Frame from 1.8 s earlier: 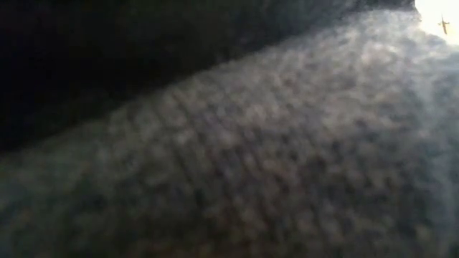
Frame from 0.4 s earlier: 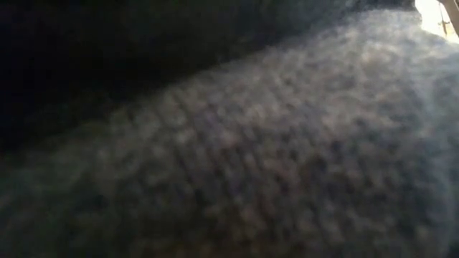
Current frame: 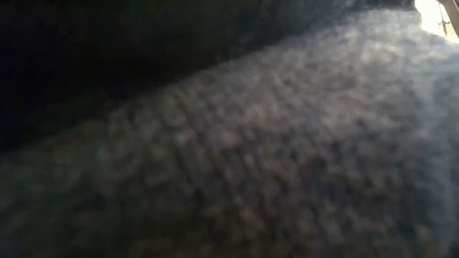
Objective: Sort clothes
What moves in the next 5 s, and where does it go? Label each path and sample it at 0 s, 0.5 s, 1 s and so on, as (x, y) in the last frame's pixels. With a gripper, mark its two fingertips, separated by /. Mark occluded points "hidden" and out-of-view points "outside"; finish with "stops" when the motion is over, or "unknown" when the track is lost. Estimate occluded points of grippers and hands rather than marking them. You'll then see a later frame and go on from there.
dark blue pants: (227, 130) (227, 130) (227, 130) (227, 130) (226, 131) (223, 134) (267, 110) (294, 64) (287, 16) (206, 15) (124, 13)

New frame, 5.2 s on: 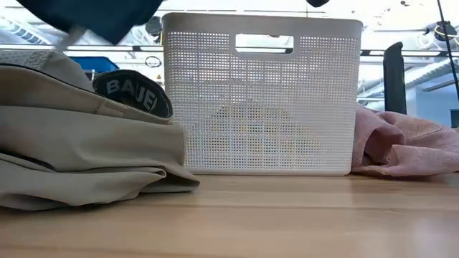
dark blue pants: (92, 13) (94, 44) (91, 46) (93, 48) (93, 53) (121, 50) (152, 60) (159, 64) (160, 64) (187, 57) (219, 52)
right gripper: outside outside outside (129, 49)/(104, 18) (92, 50)/(70, 31) outside outside outside outside outside outside

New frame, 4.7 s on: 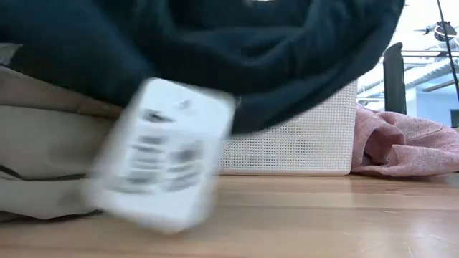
dark blue pants: (204, 52) (228, 52) (252, 52) (276, 52) (234, 95) (220, 102) (231, 104) (246, 106) (258, 105) (257, 93) (255, 80)

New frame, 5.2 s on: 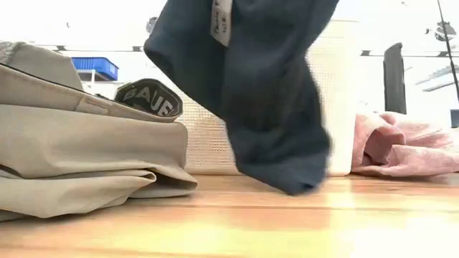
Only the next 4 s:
dark blue pants: (255, 75) (231, 85) (219, 85) (261, 101) (316, 94) (350, 83) (328, 92) (316, 112) (316, 150)

